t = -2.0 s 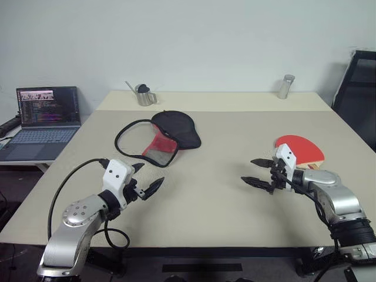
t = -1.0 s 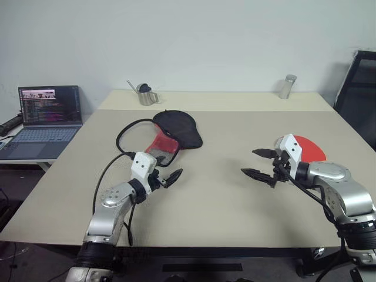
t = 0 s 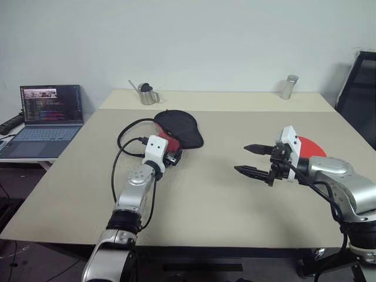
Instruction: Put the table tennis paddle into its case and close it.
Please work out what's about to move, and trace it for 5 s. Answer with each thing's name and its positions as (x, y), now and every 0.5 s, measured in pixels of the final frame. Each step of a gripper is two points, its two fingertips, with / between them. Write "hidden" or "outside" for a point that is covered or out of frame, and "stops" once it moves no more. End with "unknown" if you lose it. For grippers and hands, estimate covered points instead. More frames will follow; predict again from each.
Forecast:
red and black paddle case: (161, 136) (161, 136) (163, 135) (183, 143) (200, 152) (201, 153) (201, 153) (201, 153) (199, 153) (198, 152) (204, 150)
left gripper: (163, 143)/(181, 149) (170, 145)/(189, 150) (176, 151)/(182, 153) (187, 162)/(191, 165) (196, 173)/(199, 176) (193, 168)/(199, 185) (174, 155)/(184, 177) (154, 138)/(169, 154) (157, 139)/(172, 156) (159, 141)/(173, 158) (161, 143)/(175, 160)
right gripper: (244, 147)/(234, 167) (248, 148)/(238, 167) (250, 147)/(239, 166) (257, 144)/(246, 163) (264, 146)/(253, 166) (264, 144)/(251, 162) (255, 143)/(242, 157) (240, 150)/(229, 163) (236, 150)/(227, 162) (233, 152)/(228, 160) (239, 151)/(237, 157)

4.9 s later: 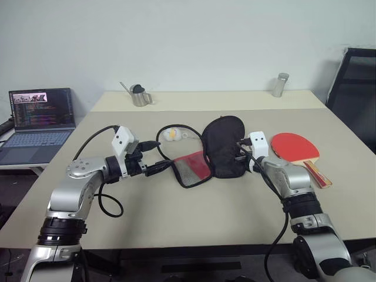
red and black paddle case: (202, 150) (211, 150) (216, 150) stops
red table tennis paddle: (298, 155) (298, 155) (298, 155) (298, 155) (298, 155) (298, 155) (298, 155) (296, 152) (294, 143) (272, 143) (250, 143)
white plush zipper charm: (172, 135) (179, 135) (183, 135) stops
left gripper: (160, 143)/(175, 160) (166, 142)/(179, 160) (168, 140)/(180, 159) (172, 140)/(184, 159) (180, 140)/(192, 159) (191, 138)/(201, 158) (190, 137)/(201, 157) (180, 138)/(192, 157) (171, 140)/(184, 160) stops
right gripper: (237, 151)/(235, 157) (247, 151)/(245, 157) (253, 151)/(250, 156) (254, 148)/(246, 157) (300, 140)/(283, 149) (312, 152)/(295, 168) (310, 159)/(294, 168) (306, 162)/(300, 166) (303, 153)/(297, 156) (281, 154)/(275, 157) (258, 154)/(252, 157)

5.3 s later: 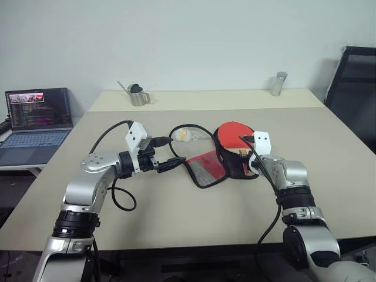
red and black paddle case: (215, 153) (215, 153) (215, 153) (216, 153) (223, 151) (235, 149) (239, 149) (238, 149) (236, 149) (232, 148) (227, 147)
red table tennis paddle: (237, 143) (238, 145) (238, 146) (239, 146) (242, 146) (243, 146) (240, 146) (238, 146) (236, 145) (232, 145) (227, 145)
white plush zipper charm: (183, 135) (183, 135) (183, 135) (184, 135) (186, 134) hidden (185, 133) (184, 133) (183, 133) (179, 134) (175, 135)
left gripper: (173, 139)/(186, 159) (170, 142)/(183, 161) (159, 143)/(174, 158) (157, 146)/(173, 158) (180, 145)/(196, 156) (215, 137)/(230, 150) (218, 134)/(232, 149) (192, 132)/(204, 146) (180, 134)/(193, 148) (177, 137)/(190, 151) (172, 146)/(184, 162)
right gripper: (245, 154)/(239, 157) (243, 133)/(228, 142) (245, 128)/(231, 143) (248, 128)/(235, 146) (261, 125)/(246, 142) (285, 126)/(268, 141) (290, 137)/(271, 148) (274, 146)/(258, 151) (260, 149)/(248, 152) (249, 151)/(241, 154) (237, 154)/(234, 156)

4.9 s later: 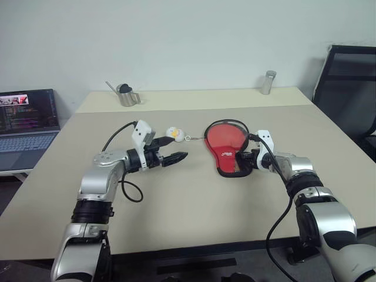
red and black paddle case: (229, 147) (216, 162) (204, 181) (205, 191) (207, 196) (208, 198) stops
red table tennis paddle: (229, 145) (216, 158) (202, 176) (203, 185) (205, 188) (207, 191) stops
white plush zipper charm: (176, 135) (175, 139) (176, 144) (180, 146) (180, 148) stops
left gripper: (175, 139)/(188, 153) (168, 165)/(177, 183) (163, 189)/(169, 209) (161, 192)/(165, 214) (162, 189)/(166, 211) (165, 187)/(169, 209) (165, 177)/(172, 196) (162, 162)/(173, 176) (163, 149)/(177, 159) (173, 145)/(188, 154) (177, 147)/(189, 153)
right gripper: (240, 153)/(236, 155) (227, 168)/(224, 170) (215, 186)/(212, 188) (217, 196)/(214, 199) (218, 201)/(215, 204) (219, 203)/(216, 207) (217, 197)/(211, 203) (213, 187)/(201, 197) (210, 178)/(192, 192) stops

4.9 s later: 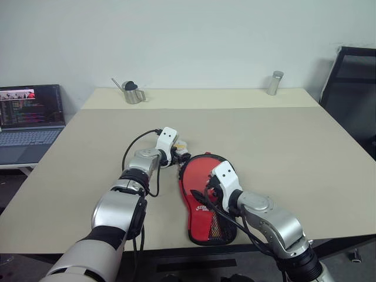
white plush zipper charm: (182, 149) (182, 145) (183, 140) (192, 137) (204, 140) hidden hidden hidden (237, 156) stops
left gripper: (176, 147)/(190, 155) (178, 144)/(189, 149) (179, 141)/(188, 145) (187, 139)/(194, 143) (200, 140)/(205, 145) (215, 141)/(219, 146) (222, 143)/(226, 154) (229, 146)/(233, 161) (225, 145)/(230, 161) (187, 127)/(199, 146) (173, 147)/(183, 164)
right gripper: (208, 177)/(190, 190) (208, 179)/(192, 191) (209, 180)/(194, 191) (209, 182)/(194, 192) (208, 182)/(193, 193) (208, 183)/(194, 193) (207, 183)/(193, 194) (207, 184)/(193, 194) (206, 184)/(192, 194) (212, 178)/(196, 192) (243, 157)/(227, 169)

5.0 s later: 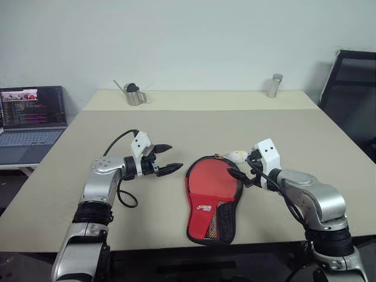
white plush zipper charm: (237, 156) (236, 157) (235, 157) (234, 157) (233, 157) (233, 157) (232, 157) (232, 157) (231, 157) (239, 160) (271, 177)
left gripper: (173, 147)/(183, 164) (173, 148)/(184, 166) (173, 149)/(185, 167) (177, 152)/(188, 170) (181, 155)/(191, 174) (187, 159)/(196, 178) (195, 163)/(203, 182) (203, 167)/(210, 187) (211, 167)/(217, 187) (213, 167)/(219, 187) (214, 168)/(221, 188)
right gripper: (243, 157)/(227, 169) (242, 161)/(230, 171) (240, 163)/(232, 170) (239, 160)/(229, 170) (238, 157)/(225, 169) (244, 150)/(231, 166) (238, 150)/(230, 167) (232, 150)/(229, 167) (231, 155)/(230, 161) (241, 157)/(240, 163) (274, 174)/(273, 180)

